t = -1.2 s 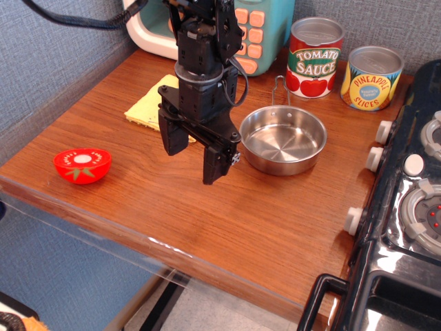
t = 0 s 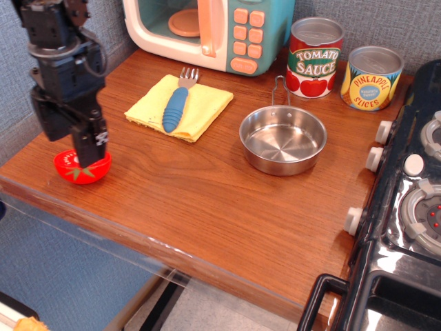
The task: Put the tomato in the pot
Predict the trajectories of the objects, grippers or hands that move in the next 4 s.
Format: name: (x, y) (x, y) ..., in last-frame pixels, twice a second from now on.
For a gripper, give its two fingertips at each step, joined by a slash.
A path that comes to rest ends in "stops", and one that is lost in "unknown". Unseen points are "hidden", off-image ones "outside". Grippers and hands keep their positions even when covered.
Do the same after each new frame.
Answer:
red toy tomato half: (83, 165) (82, 167) (81, 168) (107, 141) (134, 114) (229, 115) (273, 132) (280, 139) (296, 139)
black robot gripper: (56, 138)/(88, 165) (65, 149)/(95, 174) (74, 161)/(103, 183) (103, 133)/(135, 157) (132, 106)/(167, 130) (217, 108)/(253, 130) (257, 125)/(293, 148) (256, 125)/(294, 146) (225, 111)/(263, 130)

